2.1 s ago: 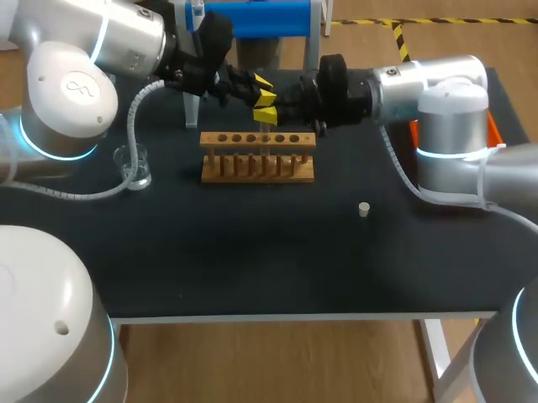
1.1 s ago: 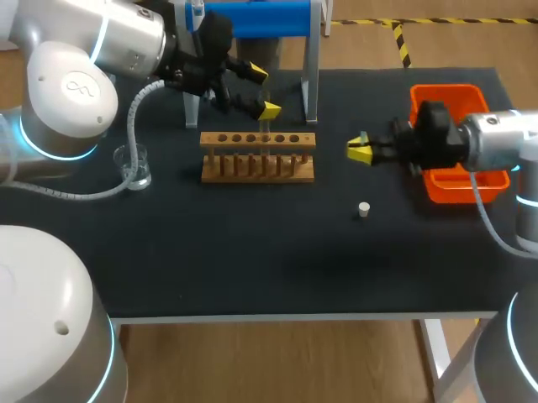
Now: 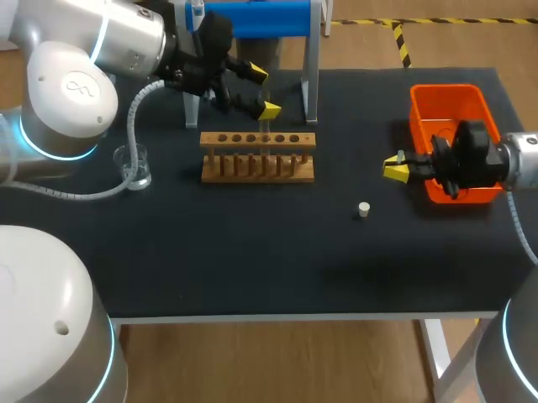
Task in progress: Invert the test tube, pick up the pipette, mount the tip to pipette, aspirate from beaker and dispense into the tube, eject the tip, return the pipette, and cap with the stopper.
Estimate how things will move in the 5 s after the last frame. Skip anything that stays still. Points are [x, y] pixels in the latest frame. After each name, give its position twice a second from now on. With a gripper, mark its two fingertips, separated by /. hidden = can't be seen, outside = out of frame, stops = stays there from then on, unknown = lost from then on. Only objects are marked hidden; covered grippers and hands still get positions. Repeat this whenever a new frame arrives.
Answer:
robot's left gripper: [268, 79]/[279, 109] [259, 75]/[273, 103] [197, 52]/[218, 76] [189, 47]/[221, 62] [189, 42]/[227, 51] [183, 27]/[225, 33] [178, 29]/[220, 30] [179, 31]/[220, 31] [184, 30]/[216, 30] [188, 26]/[215, 27] [188, 22]/[213, 24]

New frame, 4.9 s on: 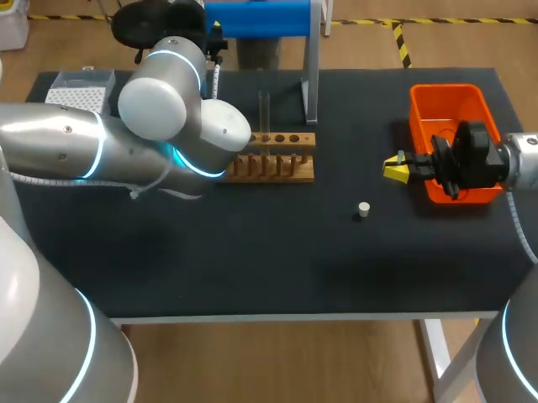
white and blue pipette: [200, 40] [200, 40] [200, 40] hidden hidden hidden hidden [194, 30] [188, 25] [190, 18] [217, 22]
robot's left gripper: [188, 22]/[214, 24] [190, 21]/[210, 22] [190, 21]/[208, 22] [190, 21]/[206, 21] [193, 21]/[204, 22] [191, 10]/[201, 11] outside outside/[207, 1] [188, 0]/[199, 3] outside outside

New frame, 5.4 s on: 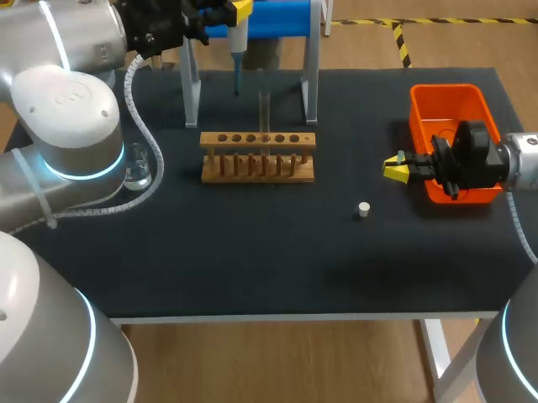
white and blue pipette: [239, 25] [263, 31] [278, 35] [292, 39] [296, 41] [297, 43] [297, 45] [298, 48] [297, 53] stops
robot's left gripper: outside/[251, 2] outside/[274, 8] outside/[293, 7] [303, 3]/[308, 10] [305, 5]/[310, 12] [305, 5]/[310, 12] [305, 6]/[310, 14] [308, 13]/[312, 22] [306, 19]/[311, 29] [304, 24]/[309, 33] [303, 23]/[308, 32]

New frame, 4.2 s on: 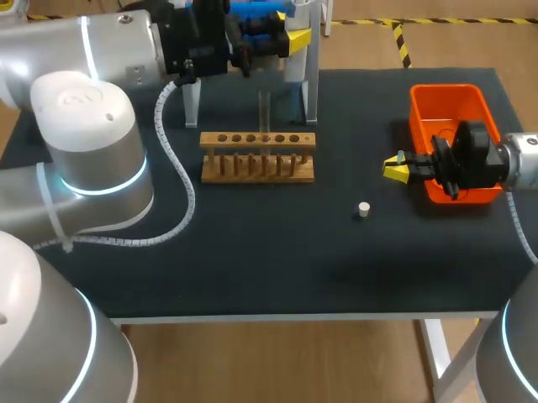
translucent blue pipette tip: [398, 165] [398, 165] [398, 165] [398, 165] [382, 162] [352, 155] [325, 149] [305, 145] [295, 144] [292, 143] [290, 141]
robot's right gripper: [382, 170]/[381, 168] [382, 170]/[381, 168] [382, 170]/[381, 168] [382, 170]/[381, 168] [370, 169]/[370, 167] [334, 161]/[333, 158] [309, 153]/[308, 150] [288, 150]/[288, 147] [278, 149]/[277, 147] [275, 147]/[274, 145] [274, 145]/[274, 143]

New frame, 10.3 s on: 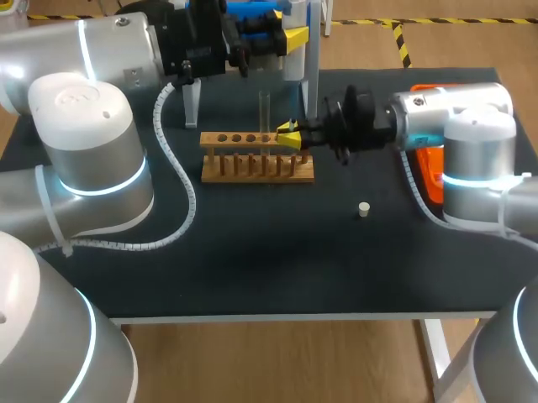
white and blue pipette: [294, 53] [294, 51] [294, 49] [294, 50] [293, 54] [293, 55] [293, 55] [283, 55] [238, 59] [166, 71] [122, 80]
translucent blue pipette tip: [291, 134] [291, 132] [291, 130] [290, 128] [290, 134] [290, 138] [290, 138] [280, 136] [237, 135] [174, 141] [137, 147]
robot's left gripper: [302, 21]/[307, 30] [302, 21]/[308, 30] [302, 20]/[307, 29] [302, 15]/[308, 24] [302, 23]/[307, 32] [302, 23]/[307, 32] [302, 23]/[307, 32] [301, 23]/[306, 32] [244, 29]/[249, 39] [166, 46]/[172, 56] [115, 57]/[120, 66]
robot's right gripper: [275, 137]/[274, 135] [276, 140]/[276, 138] [275, 135]/[275, 133] [274, 126]/[274, 123] [281, 149]/[275, 126] [312, 172]/[302, 137] [322, 178]/[312, 142] stops

